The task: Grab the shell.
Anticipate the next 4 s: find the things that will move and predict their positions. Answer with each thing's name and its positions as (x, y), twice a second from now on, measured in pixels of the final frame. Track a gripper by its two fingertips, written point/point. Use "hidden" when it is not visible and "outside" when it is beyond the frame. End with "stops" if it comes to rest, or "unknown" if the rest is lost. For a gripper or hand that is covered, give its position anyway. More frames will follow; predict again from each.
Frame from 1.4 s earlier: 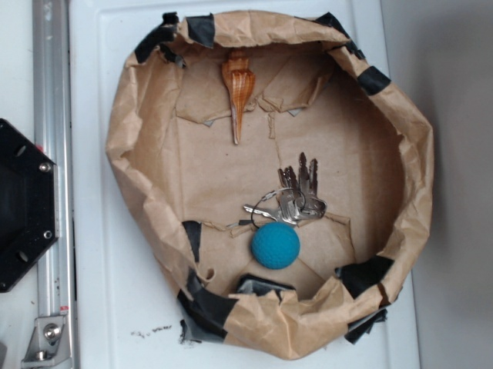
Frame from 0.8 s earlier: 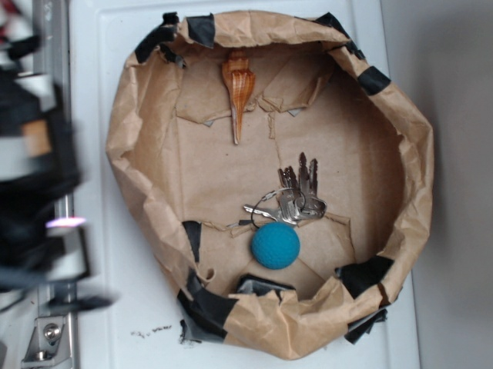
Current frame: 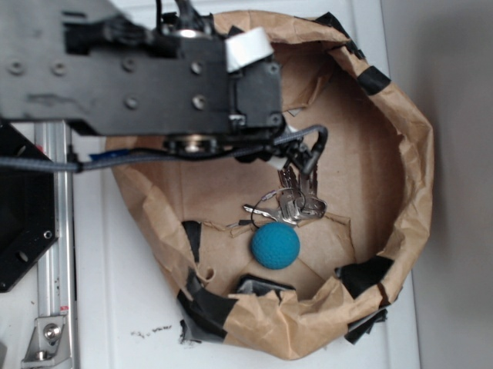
orange spiral seashell: hidden hidden hidden (253, 85) (248, 86) (244, 87) (245, 87) (246, 88) (234, 93)
black robot gripper: (216, 88)/(263, 132) (227, 79)/(273, 121) (237, 69)/(282, 110) (248, 60)/(291, 98) (233, 63)/(273, 102) (217, 69)/(254, 107) (224, 73)/(256, 105) (231, 78)/(258, 102) (222, 83)/(246, 108)

